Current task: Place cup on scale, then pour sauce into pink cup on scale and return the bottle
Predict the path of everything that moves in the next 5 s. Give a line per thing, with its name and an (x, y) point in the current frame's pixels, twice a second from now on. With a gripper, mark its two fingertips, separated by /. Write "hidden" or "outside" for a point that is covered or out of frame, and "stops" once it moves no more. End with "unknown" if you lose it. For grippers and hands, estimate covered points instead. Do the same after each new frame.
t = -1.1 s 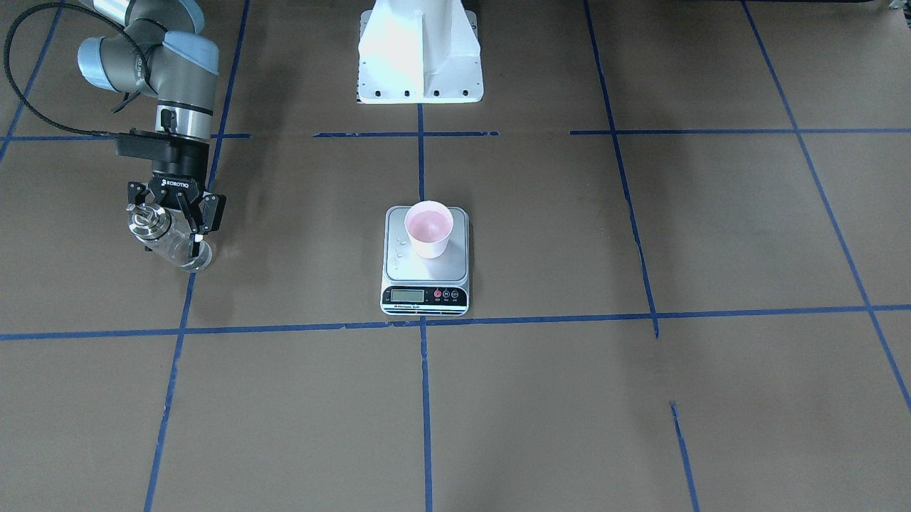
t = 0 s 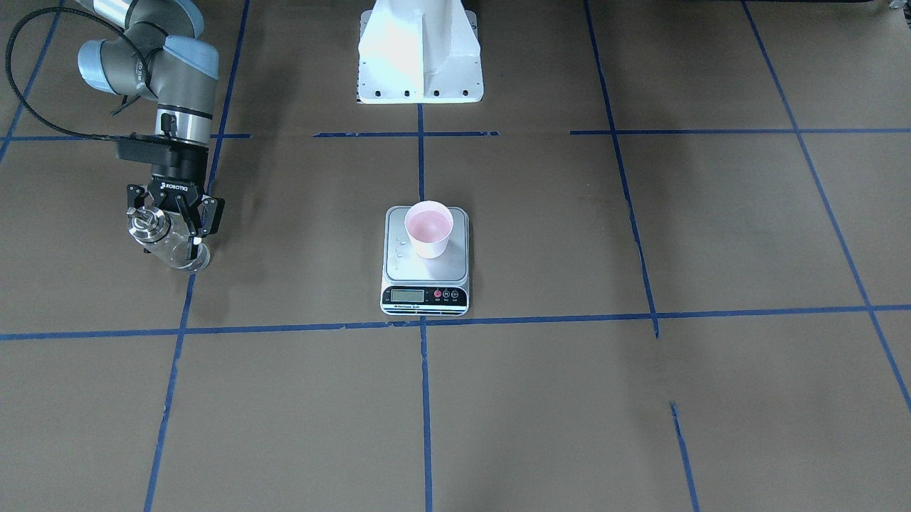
robot's right gripper: (190, 257)/(153, 252) (193, 258)/(150, 251) (199, 253)/(146, 245) (203, 243)/(150, 236) (203, 206)/(149, 202) (185, 139)/(121, 127) (158, 111)/(84, 96) (85, 121)/outside outside outside outside

